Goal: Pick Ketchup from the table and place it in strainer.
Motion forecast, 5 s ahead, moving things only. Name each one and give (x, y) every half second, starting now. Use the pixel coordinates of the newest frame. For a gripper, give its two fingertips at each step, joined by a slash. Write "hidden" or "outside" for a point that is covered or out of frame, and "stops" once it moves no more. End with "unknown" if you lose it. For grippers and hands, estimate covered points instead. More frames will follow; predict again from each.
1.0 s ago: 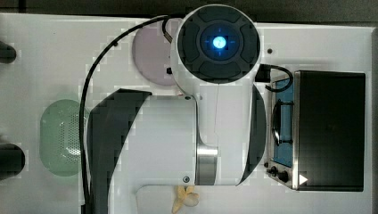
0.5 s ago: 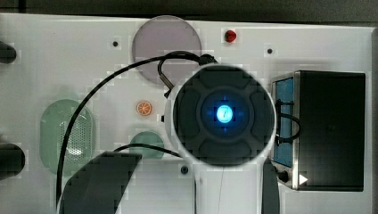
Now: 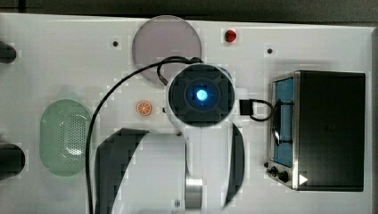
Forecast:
red ketchup bottle: hidden hidden (184, 122) (184, 122) (184, 122) (177, 116) (168, 108) (160, 101) (102, 121) (62, 136) (67, 140)
gripper: (207, 128)/(180, 102) (209, 137)/(180, 128) (206, 124)/(178, 125) (204, 122)/(179, 126) (200, 127)/(176, 131) (198, 125)/(181, 128) (202, 127)/(183, 130) (182, 110)/(158, 115) (108, 130)/(84, 132) (65, 146)/(42, 147) (68, 149)/(45, 147)

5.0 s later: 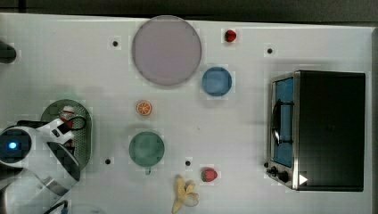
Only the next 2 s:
gripper: (67, 150)/(45, 148) (81, 146)/(53, 141) (80, 143)/(48, 128) (138, 129)/(106, 101) (238, 131)/(215, 97)

